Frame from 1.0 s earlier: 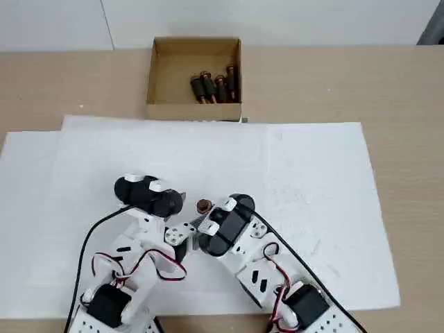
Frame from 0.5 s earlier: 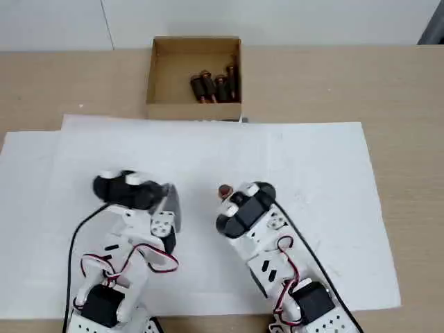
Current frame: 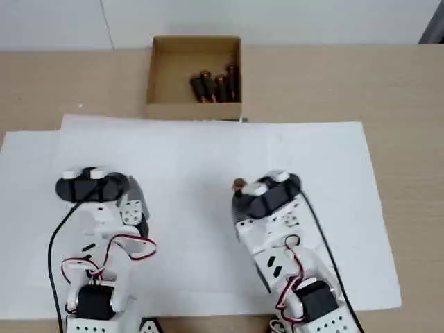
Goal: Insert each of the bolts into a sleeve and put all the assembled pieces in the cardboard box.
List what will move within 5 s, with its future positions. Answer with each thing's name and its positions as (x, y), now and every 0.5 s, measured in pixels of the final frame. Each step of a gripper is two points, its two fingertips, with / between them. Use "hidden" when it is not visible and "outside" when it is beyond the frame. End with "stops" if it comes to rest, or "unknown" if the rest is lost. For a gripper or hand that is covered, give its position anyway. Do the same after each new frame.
copper bolt in black sleeve: (242, 192) (262, 168) (259, 112) (233, 61) hidden hidden hidden hidden (222, 74) stops
right gripper: (234, 195)/(251, 189) (251, 169)/(271, 165) (248, 112)/(269, 107) (223, 56)/(241, 53) (210, 58)/(225, 53) (208, 70)/(223, 64) (209, 61)/(227, 55) (212, 51)/(233, 45) (225, 38)/(247, 34) (266, 86)/(290, 82) (307, 134)/(334, 130)

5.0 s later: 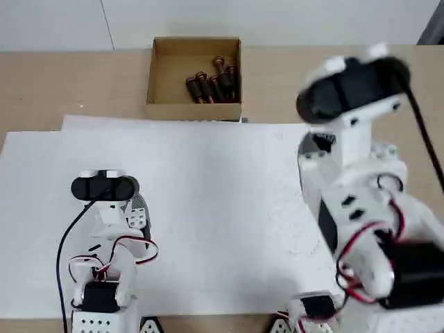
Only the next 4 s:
right gripper: (307, 134)/(334, 130) (296, 196)/(317, 191) (284, 205)/(302, 200) (287, 208)/(304, 204) stops

